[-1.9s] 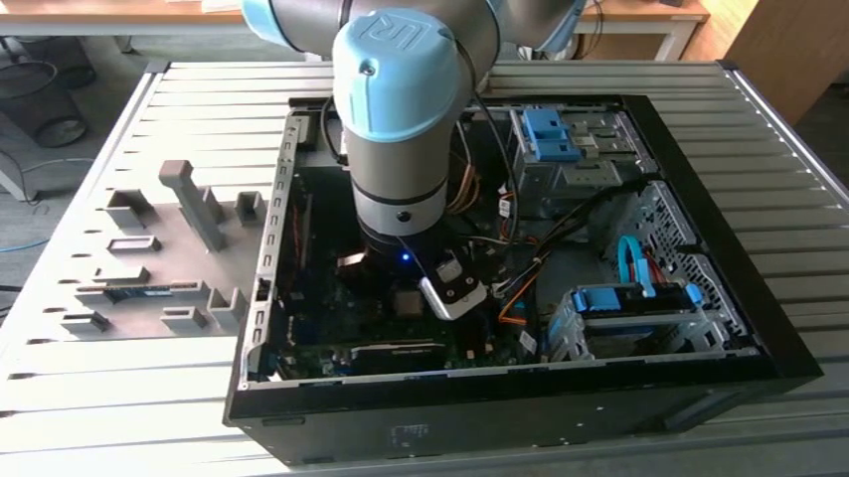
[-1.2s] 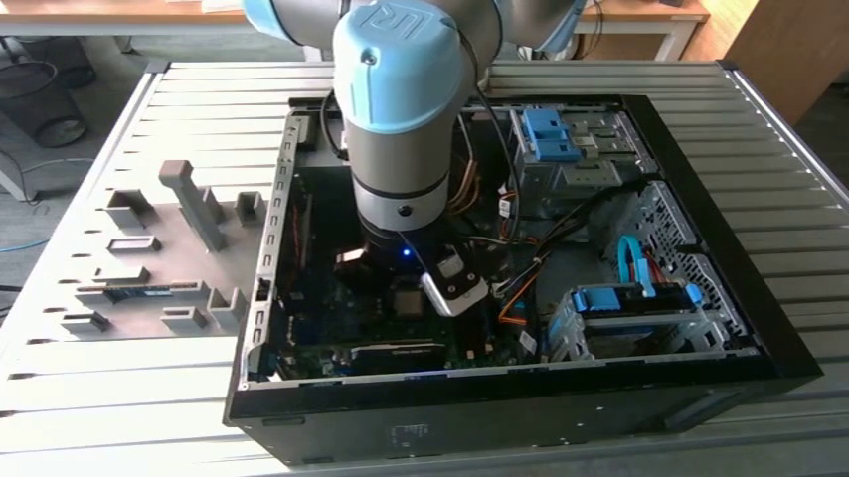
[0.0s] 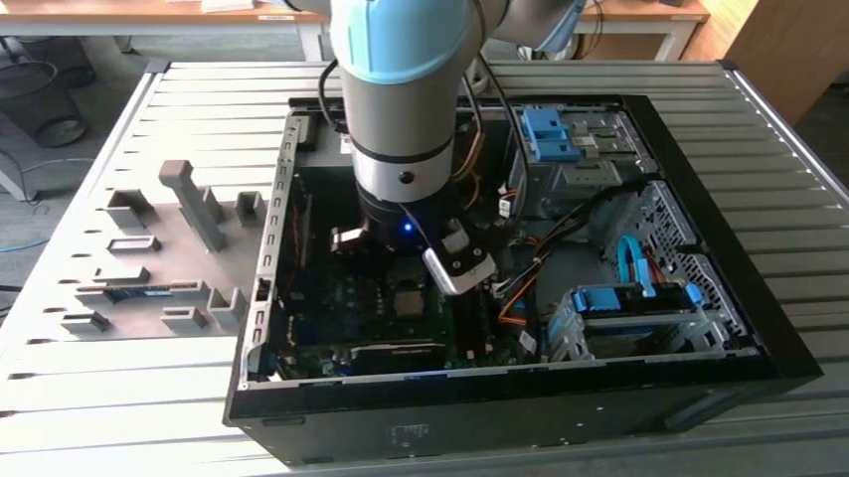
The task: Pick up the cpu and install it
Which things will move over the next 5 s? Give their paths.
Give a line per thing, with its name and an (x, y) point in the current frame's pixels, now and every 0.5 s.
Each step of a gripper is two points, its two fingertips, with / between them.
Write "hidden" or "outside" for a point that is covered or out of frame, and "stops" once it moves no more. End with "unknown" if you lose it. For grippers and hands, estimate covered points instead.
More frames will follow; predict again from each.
gripper: (427, 287)/(388, 291) (422, 290)/(395, 293) (417, 293)/(407, 294) (420, 293)/(419, 293) (425, 292)/(425, 292) (432, 291)/(432, 291) (437, 289)/(437, 289) (439, 288)/(439, 288) (447, 288)/(447, 288) (458, 288)/(458, 288) (459, 286)/(459, 286)

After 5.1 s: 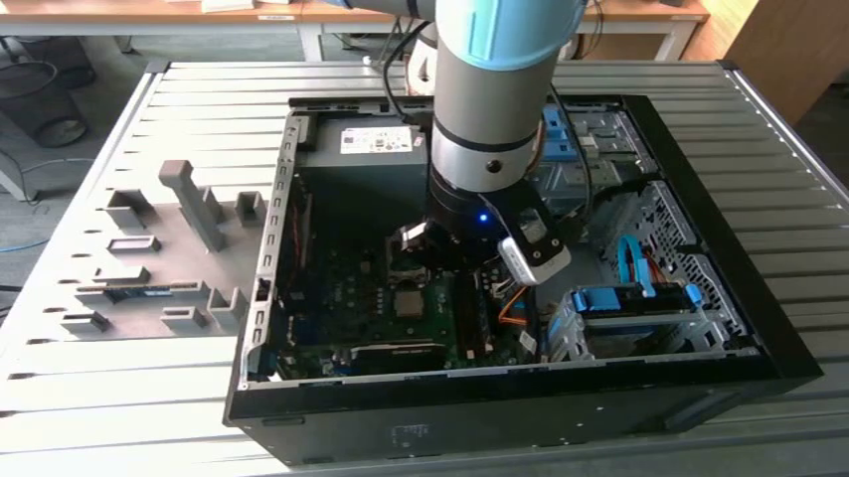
gripper: (459, 283)/(459, 283) (458, 280)/(458, 280) (459, 274)/(459, 274) (460, 267)/(460, 267) (458, 255)/(458, 255) (458, 251)/(458, 251) (458, 250)/(458, 250) (458, 250)/(458, 250) (458, 250)/(458, 250) (458, 248)/(458, 248) (456, 240)/(456, 240)

